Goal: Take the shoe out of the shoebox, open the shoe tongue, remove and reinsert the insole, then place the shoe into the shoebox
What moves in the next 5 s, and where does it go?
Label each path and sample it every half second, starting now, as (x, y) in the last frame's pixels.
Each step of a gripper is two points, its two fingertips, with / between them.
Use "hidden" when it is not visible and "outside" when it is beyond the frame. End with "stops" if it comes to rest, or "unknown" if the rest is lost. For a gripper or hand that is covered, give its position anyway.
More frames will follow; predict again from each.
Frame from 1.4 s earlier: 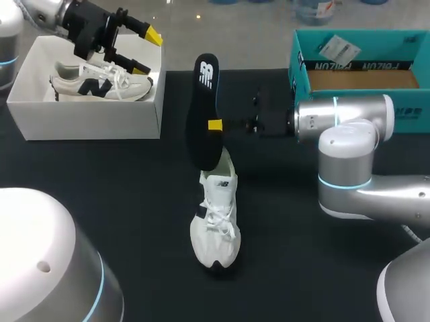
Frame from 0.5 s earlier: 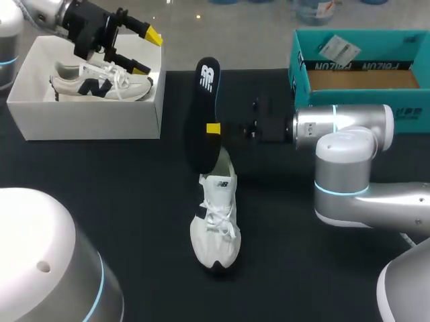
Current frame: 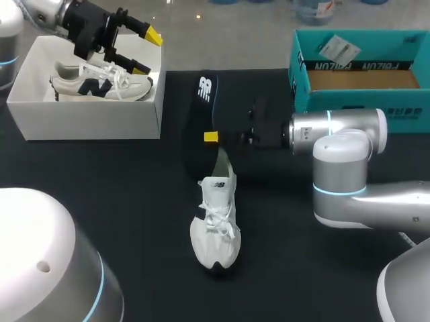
black insole: (201, 127) (201, 130) (200, 132) (203, 129) (208, 119) (215, 127) (216, 135) (215, 141) (213, 148) (213, 151) (213, 153)
robot's right gripper: (204, 137)/(205, 137) (204, 143)/(204, 143) (204, 134)/(205, 134) (204, 146)/(205, 146) (212, 132)/(213, 132) (223, 136)/(223, 136) (218, 152)/(218, 152) (214, 166)/(215, 166) (218, 165)/(218, 164) (218, 167)/(219, 167) (218, 165)/(220, 162)

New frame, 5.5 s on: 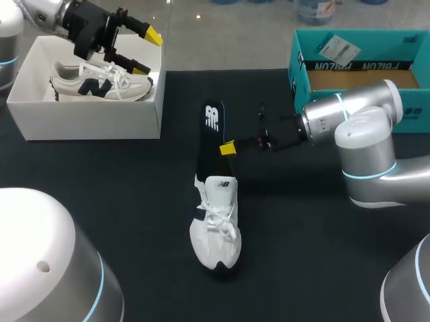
black insole: (214, 155) (212, 161) (213, 168) (214, 173) (214, 175) (213, 183) (213, 191) (213, 201) (214, 209) (216, 211) (216, 213)
robot's right gripper: (221, 151)/(221, 150) (220, 158)/(220, 158) (218, 171)/(218, 171) (217, 156)/(219, 153) (217, 153)/(217, 153) (214, 176)/(214, 176) (212, 160)/(213, 157) (211, 160)/(211, 160) (208, 173)/(209, 172) (208, 159)/(212, 155) (209, 147)/(217, 148)

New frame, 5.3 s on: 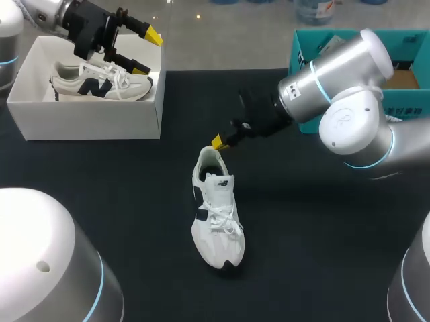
robot's right gripper: (213, 147)/(214, 147) (213, 151)/(213, 151) (207, 166)/(207, 166) (210, 173)/(210, 173) (209, 182)/(209, 182) (210, 181)/(210, 181) (212, 194)/(212, 194) (210, 186)/(210, 186) (216, 191)/(217, 191) (204, 195)/(230, 191) (201, 199)/(235, 194)

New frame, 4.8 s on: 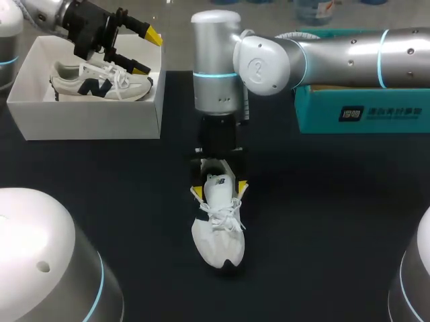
robot's right gripper: (202, 199)/(236, 194) (197, 196)/(233, 191) (211, 193)/(223, 191) (218, 198)/(218, 198) (216, 172)/(216, 172) (218, 165)/(218, 165) (214, 154)/(216, 149) (209, 165)/(208, 137) (207, 165)/(207, 134) (215, 165)/(211, 136) (211, 172)/(207, 146)

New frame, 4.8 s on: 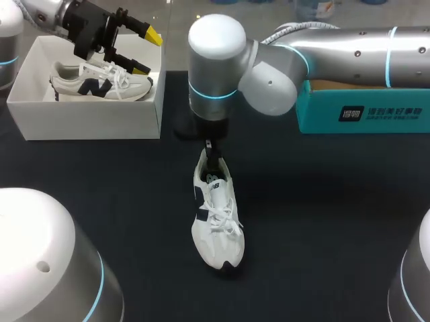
white sneaker: (217, 211) (217, 211) (229, 196) (238, 170) (242, 147) (252, 146) (294, 134) (323, 127) (350, 118) (388, 100) (397, 95)
black insole: (216, 213) (216, 213) (229, 200) (238, 175) (242, 153) (252, 153) (294, 141) (323, 134) (328, 134) hidden hidden
robot's right gripper: (211, 169)/(207, 141) (213, 169)/(211, 154) (216, 160)/(215, 156) (227, 118)/(226, 114) (226, 95)/(225, 91) (227, 95)/(226, 91) (269, 84)/(267, 80) (305, 77)/(304, 72) (319, 70)/(318, 65) (372, 55)/(371, 51) (372, 54)/(370, 50)

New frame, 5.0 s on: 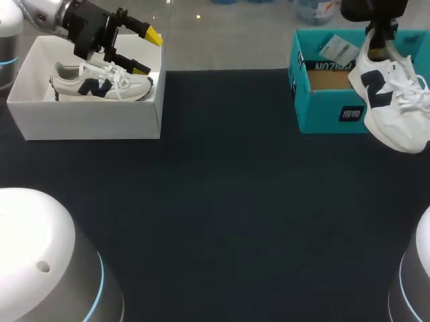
white sneaker: (397, 95) (423, 82) (422, 77) (414, 74) (406, 71) (398, 67) (390, 52) (390, 52) (389, 62) (386, 70) (381, 81)
robot's right gripper: (372, 54)/(370, 50) (417, 45)/(416, 42) outside outside outside outside outside outside outside outside outside

